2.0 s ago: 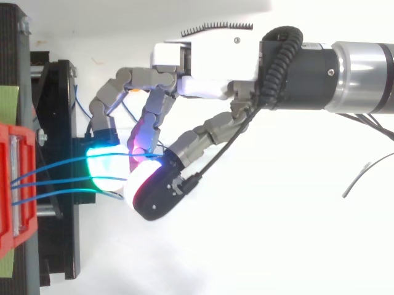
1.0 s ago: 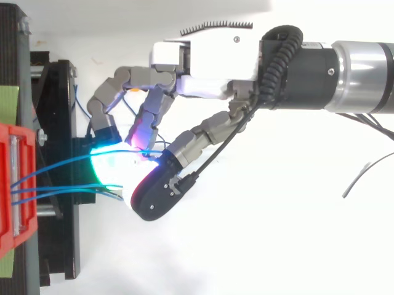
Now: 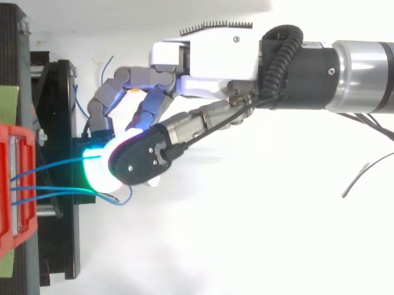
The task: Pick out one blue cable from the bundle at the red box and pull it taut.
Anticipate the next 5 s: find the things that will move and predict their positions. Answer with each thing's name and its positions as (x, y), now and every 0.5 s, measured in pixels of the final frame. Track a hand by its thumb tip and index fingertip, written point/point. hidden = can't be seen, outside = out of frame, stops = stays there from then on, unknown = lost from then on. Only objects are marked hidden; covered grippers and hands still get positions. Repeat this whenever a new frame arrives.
blue cable: (103, 156) (103, 157) (104, 160) (105, 163) (106, 168) (107, 174) (111, 176) stops
robot hand: (112, 171)/(106, 187) (102, 164)/(107, 187) (102, 171)/(107, 187) (105, 176)/(108, 188) (109, 181)/(108, 188) (113, 187)/(108, 188) (112, 191)/(109, 190) (111, 188)/(109, 188) (113, 187)/(108, 188) (119, 194)/(107, 188) (122, 200)/(106, 189)

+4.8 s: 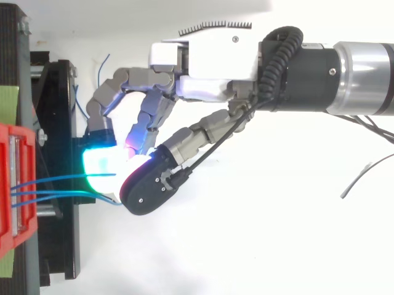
blue cable: (112, 175) (113, 174) (112, 173) (112, 173) (111, 171) (110, 166) (110, 164) (110, 164) (110, 163) (110, 163) (110, 159)
robot hand: (123, 200)/(106, 189) (120, 199)/(106, 189) (116, 196)/(105, 189) (115, 196)/(104, 189) (112, 193)/(104, 189) (109, 190)/(104, 190) (107, 185)/(104, 190) (104, 179)/(104, 190) (100, 176)/(104, 190) (102, 177)/(104, 189) (103, 172)/(105, 185)

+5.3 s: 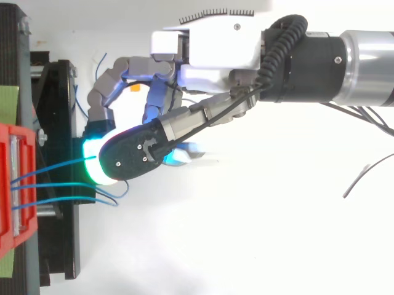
blue cable: (111, 154) (116, 156) (121, 157) (126, 159) (126, 158) (125, 157) (124, 150) (123, 139) (121, 131) (119, 124) (112, 112)
blue cable: (96, 188) (96, 188) (96, 187) (96, 187) (96, 187) (96, 186) (96, 183) (95, 177) (95, 174) (94, 171) (95, 170)
robot hand: (102, 167)/(104, 179) (112, 166)/(113, 179) (122, 165)/(123, 179) (132, 165)/(132, 179) (133, 164)/(129, 177) (133, 162)/(125, 175) (134, 163)/(122, 174) (133, 161)/(123, 174) (128, 151)/(123, 175) (124, 143)/(123, 175) (119, 116)/(113, 151)

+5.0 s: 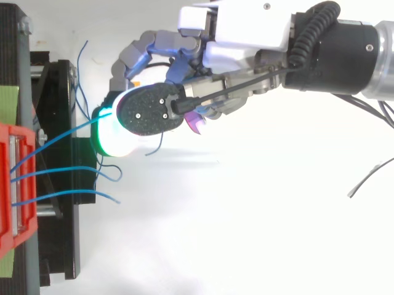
blue cable: (112, 112) (112, 103) (112, 94) (111, 95) (111, 101) (112, 103) (113, 106) (113, 107) (114, 111) (130, 137) (153, 151)
blue cable: (95, 170) (95, 170) (95, 169) (95, 169) (95, 169) (95, 169) (95, 169) (95, 169) (95, 169) (96, 179) (98, 187)
robot hand: (119, 116)/(113, 151) (114, 96)/(108, 130) (110, 79)/(104, 112) (105, 77)/(103, 109) (106, 87)/(103, 113) (109, 102)/(102, 120) (111, 115)/(102, 127) (111, 117)/(105, 127) (112, 122)/(108, 132) (140, 147)/(137, 153) (188, 155)/(182, 159)

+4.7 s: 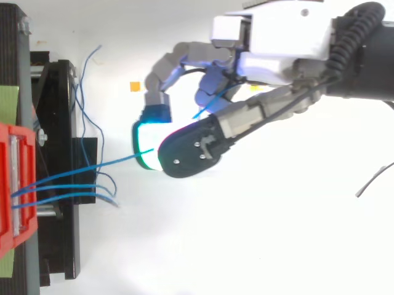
blue cable: (140, 154) (161, 150) (167, 153) (160, 154) stops
blue cable: (96, 186) (98, 187) (101, 189) (100, 195) stops
blue cable: (88, 194) (91, 198) (98, 187) (97, 199) stops
robot hand: (159, 161)/(156, 165) (206, 151)/(199, 155) (220, 157)/(212, 159) (209, 163)/(192, 157) (209, 163)/(192, 156) (209, 163)/(192, 156) stops

